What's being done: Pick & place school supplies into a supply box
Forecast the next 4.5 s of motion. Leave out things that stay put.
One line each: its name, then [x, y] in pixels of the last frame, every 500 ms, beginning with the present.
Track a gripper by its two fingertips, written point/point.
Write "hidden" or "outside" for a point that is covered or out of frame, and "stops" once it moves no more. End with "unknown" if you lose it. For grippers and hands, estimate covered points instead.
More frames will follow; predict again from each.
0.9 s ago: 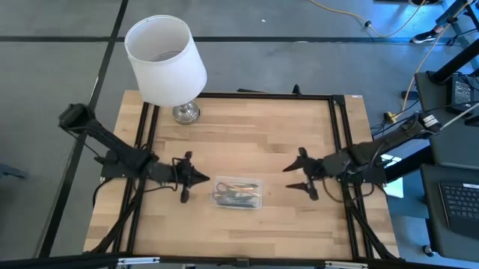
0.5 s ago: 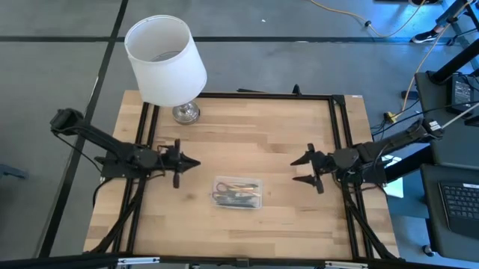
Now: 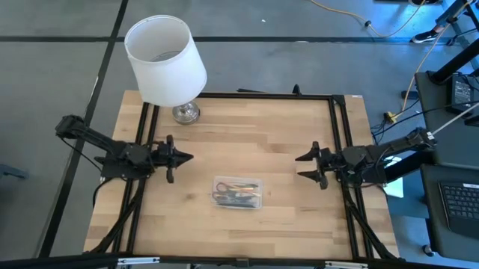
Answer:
robot's left gripper: [194, 157]/[194, 157] [190, 152]/[190, 152] [186, 143]/[186, 143] stops

